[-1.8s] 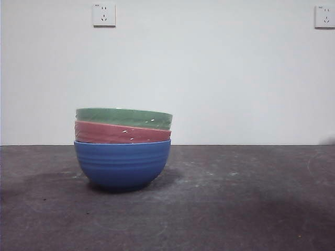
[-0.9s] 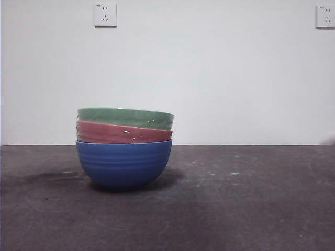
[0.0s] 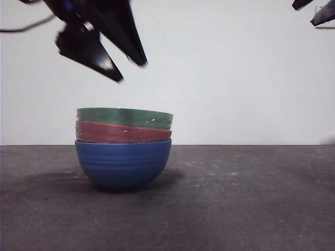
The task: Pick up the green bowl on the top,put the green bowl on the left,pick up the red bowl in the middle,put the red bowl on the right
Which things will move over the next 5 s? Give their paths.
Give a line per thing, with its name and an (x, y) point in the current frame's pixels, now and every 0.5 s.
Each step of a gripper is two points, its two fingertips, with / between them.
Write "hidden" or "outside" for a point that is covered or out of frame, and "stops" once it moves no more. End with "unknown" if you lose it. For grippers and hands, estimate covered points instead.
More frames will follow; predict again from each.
green bowl: (124, 134) (124, 134) (124, 134) (124, 134) (119, 130) (155, 60) (187, 129) (212, 186) (221, 192) stops
left gripper: (121, 80)/(143, 64) (126, 121)/(138, 126) (137, 106)/(150, 104) (138, 113)/(148, 110) (135, 114)/(144, 116) (174, 34)/(183, 37) (212, 106)/(223, 112) (228, 154)/(258, 161) (225, 150)/(273, 155) outside outside
right gripper: (295, 8)/(312, 24) (295, 10)/(313, 26) (296, 11)/(313, 27) (296, 11)/(314, 27) (297, 13)/(315, 29) (298, 14)/(316, 29) (302, 18)/(322, 31) (301, 15)/(320, 29) (260, 4)/(279, 16) (187, 8)/(208, 19) (115, 34)/(142, 51)

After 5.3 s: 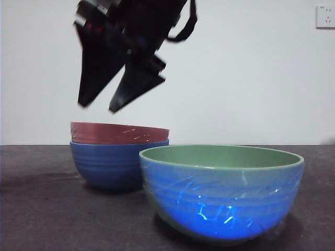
red bowl: (119, 147) (124, 146) (119, 118) (259, 68) (240, 147) (235, 161) stops
right gripper: (82, 105)/(112, 110) (93, 128)/(103, 125) (92, 92)/(100, 89) (228, 47)/(235, 41) (203, 123)/(210, 120) (197, 82)/(215, 84) outside outside outside outside outside

